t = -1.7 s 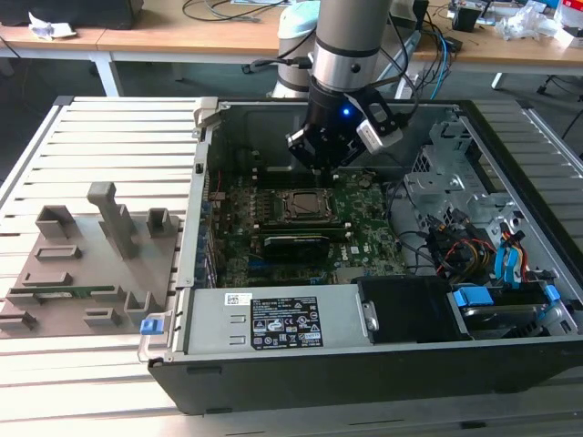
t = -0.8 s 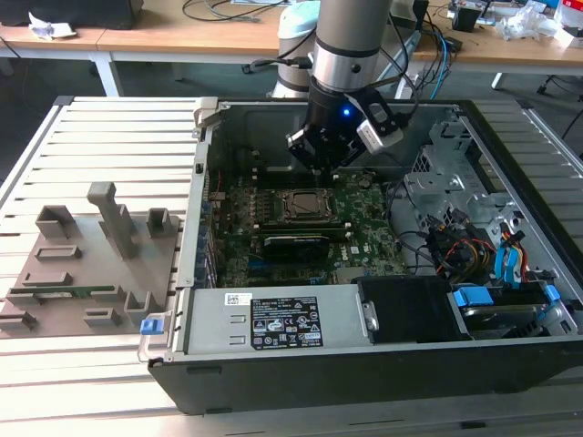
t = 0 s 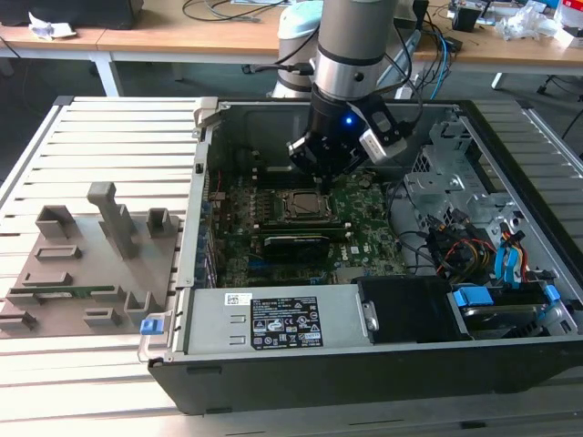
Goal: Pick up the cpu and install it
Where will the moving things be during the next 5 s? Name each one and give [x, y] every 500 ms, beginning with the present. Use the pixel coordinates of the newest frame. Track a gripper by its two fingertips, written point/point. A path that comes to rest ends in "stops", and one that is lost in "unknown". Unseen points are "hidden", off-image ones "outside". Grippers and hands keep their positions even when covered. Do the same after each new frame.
gripper: [322, 197]/[322, 197] [323, 203]/[323, 203] [324, 207]/[324, 207] [324, 211]/[324, 211] [325, 212]/[324, 212] [313, 212]/[313, 212] [309, 215]/[308, 215] [308, 218]/[307, 218] [304, 221]/[303, 221] [292, 224]/[292, 224] [281, 222]/[280, 223]

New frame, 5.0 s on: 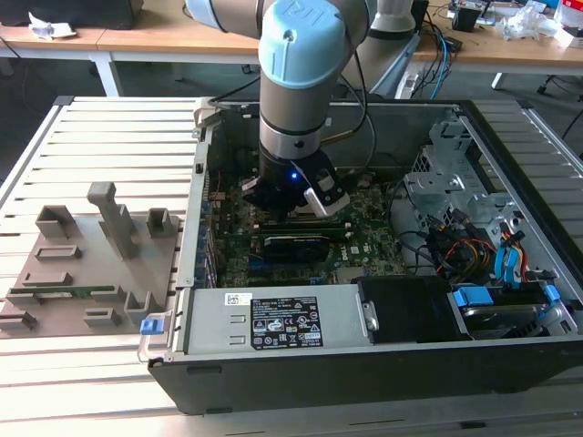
gripper: [281, 222]/[280, 223] [278, 223]/[277, 223] [277, 224]/[277, 224] [278, 223]/[277, 223] [283, 223]/[283, 223] [288, 217]/[287, 217] [299, 210]/[299, 210] [308, 204]/[307, 205] [308, 200]/[308, 200] [309, 195]/[308, 195] [311, 204]/[311, 204]

